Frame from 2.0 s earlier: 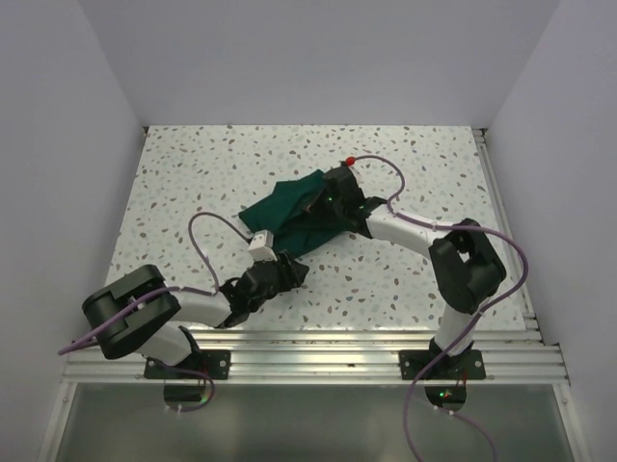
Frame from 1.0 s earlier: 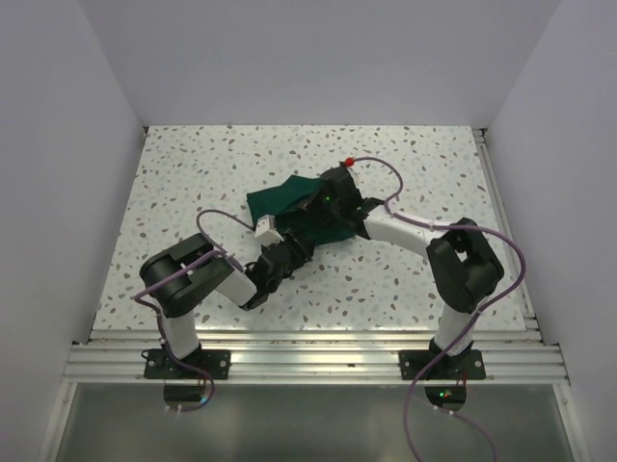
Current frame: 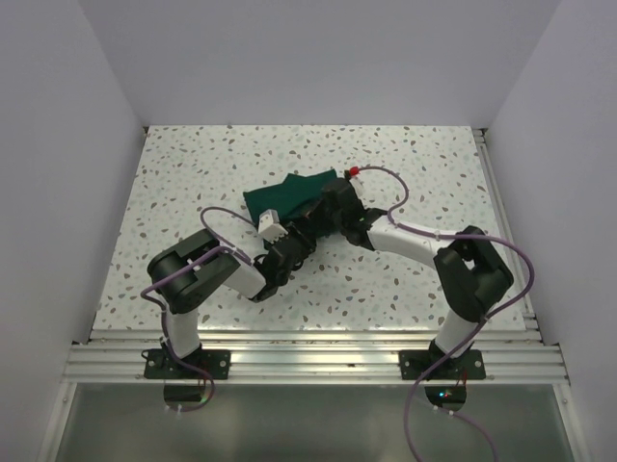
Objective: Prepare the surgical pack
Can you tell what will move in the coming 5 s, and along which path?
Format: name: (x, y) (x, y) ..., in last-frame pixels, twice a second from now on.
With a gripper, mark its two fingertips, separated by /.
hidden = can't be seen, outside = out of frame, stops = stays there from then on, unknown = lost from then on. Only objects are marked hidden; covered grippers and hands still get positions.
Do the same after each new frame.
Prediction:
robot's left gripper: (302, 238)/(313, 232) (302, 237)/(313, 231) (297, 248)/(309, 243) (287, 254)/(300, 251) (246, 246)/(262, 241) (241, 209)/(260, 206) (254, 206)/(271, 203) (264, 210)/(269, 209) (267, 216)/(267, 216) (275, 235)/(277, 236) (267, 248)/(270, 248)
robot's right gripper: (302, 214)/(302, 214) (304, 216)/(304, 216) (304, 221)/(304, 221) (302, 222)/(304, 223) (303, 223)/(314, 229) (311, 168)/(329, 171) (324, 180)/(340, 181) (324, 195)/(329, 195) (331, 201)/(332, 201) (333, 215)/(337, 215) (341, 226)/(344, 226)

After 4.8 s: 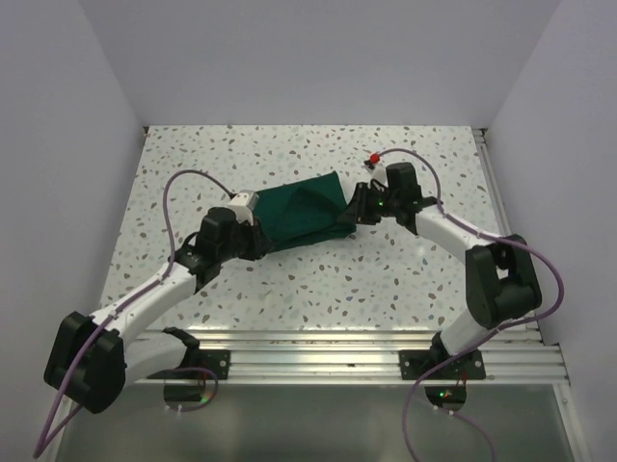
green surgical cloth: (302, 212) (303, 221) (304, 226) (305, 227) (305, 227) (305, 227) (304, 227) (305, 226) (311, 225) stops
robot's left gripper: (269, 244)/(273, 244) (263, 263)/(266, 263) (254, 254)/(259, 254) (256, 236)/(273, 236) (259, 253)/(275, 251) (271, 252)/(271, 252) (269, 263)/(269, 263) (268, 269)/(271, 269) (257, 267)/(264, 267) (271, 216)/(289, 218) (312, 230)/(324, 237)
robot's right gripper: (338, 219)/(341, 219) (350, 240)/(354, 241) (370, 236)/(382, 237) (353, 229)/(367, 231) (353, 236)/(354, 236) (353, 236)/(353, 236) (354, 233)/(355, 233) (354, 229)/(355, 230) (357, 220)/(362, 222) (362, 209)/(371, 212) (356, 229)/(358, 230)

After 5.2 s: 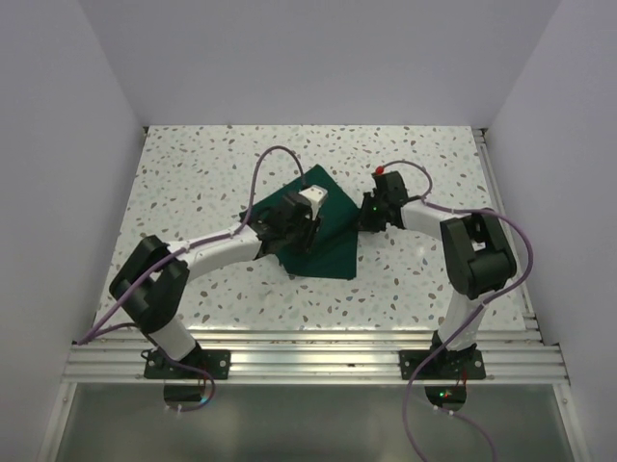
robot's left gripper: (301, 235)/(314, 242) (294, 225)/(310, 235) (303, 251)/(305, 253) (292, 267)/(293, 267) (316, 227)/(327, 235) (322, 228)/(337, 242) (314, 221)/(329, 236) (312, 226)/(324, 237) (315, 227)/(326, 237) (318, 229)/(324, 236) (323, 232)/(324, 234)

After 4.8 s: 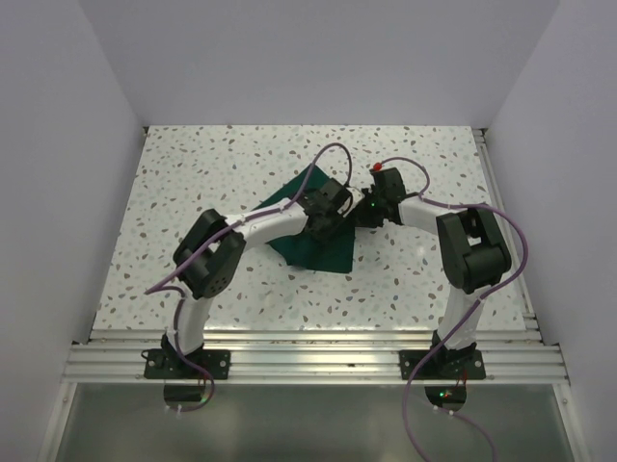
green surgical cloth: (309, 219) (316, 221) (321, 222) (324, 222) (325, 219) (326, 214) stops
robot's left gripper: (321, 231)/(324, 235) (324, 232)/(325, 234) (332, 225)/(334, 226) (338, 220)/(339, 221) (340, 215)/(342, 216) (342, 210)/(344, 211) (343, 212)/(344, 213) (342, 211)/(343, 212) stops
robot's right gripper: (351, 223)/(353, 224) (351, 223)/(354, 224) (355, 224)/(359, 225) (354, 235)/(357, 236) (341, 232)/(344, 233) (334, 236)/(337, 237) (342, 230)/(344, 231) (348, 220)/(349, 221) (332, 235)/(332, 236) (325, 238)/(326, 239) (323, 240)/(323, 240)

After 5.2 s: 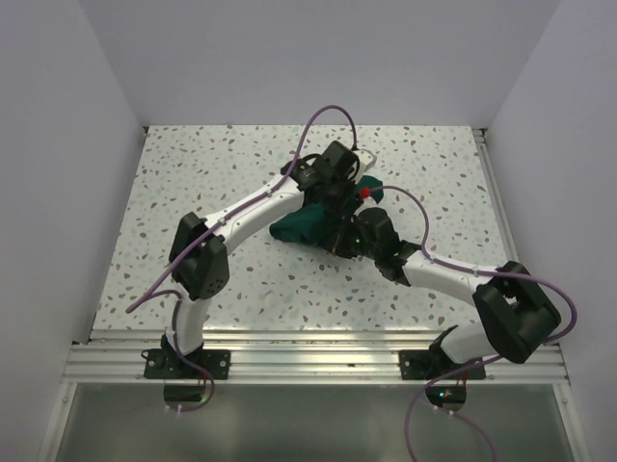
green surgical cloth: (325, 211) (326, 211) (326, 210) (323, 214) (318, 223) (321, 224) (327, 232) (334, 241) (343, 247) stops
robot's left gripper: (341, 207)/(342, 208) (341, 207)/(342, 208) (341, 208)/(342, 209) (341, 212)/(342, 213) (337, 224)/(338, 225) (341, 217)/(342, 217) (350, 230)/(350, 230) (358, 237)/(359, 237) (366, 259)/(367, 260) (374, 257)/(385, 268) (375, 261)/(382, 268)
robot's right gripper: (318, 243)/(318, 243) (315, 245)/(316, 245) (327, 237)/(328, 237) (328, 239)/(328, 239) (330, 241)/(330, 241) (329, 237)/(329, 237) (337, 248)/(337, 248) (347, 252)/(347, 252) (373, 255)/(374, 255) (396, 239)/(398, 240) (395, 217)/(396, 218)

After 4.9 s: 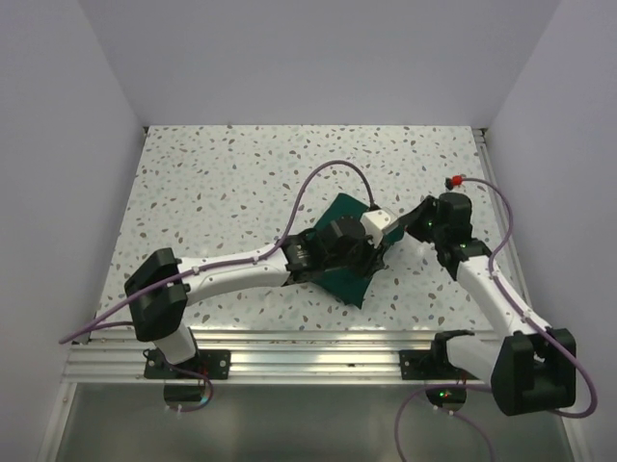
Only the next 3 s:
robot's left gripper: (376, 258)/(384, 265) (371, 282)/(371, 282) (345, 303)/(345, 303) (353, 280)/(353, 281) (292, 238)/(320, 251) (235, 242)/(269, 242) (225, 246)/(259, 244)
robot's right gripper: (400, 219)/(401, 220) (377, 226)/(377, 226) (378, 225)/(378, 225) (391, 212)/(394, 213) (401, 215)/(427, 229) (422, 221)/(451, 236) (426, 226)/(456, 241)

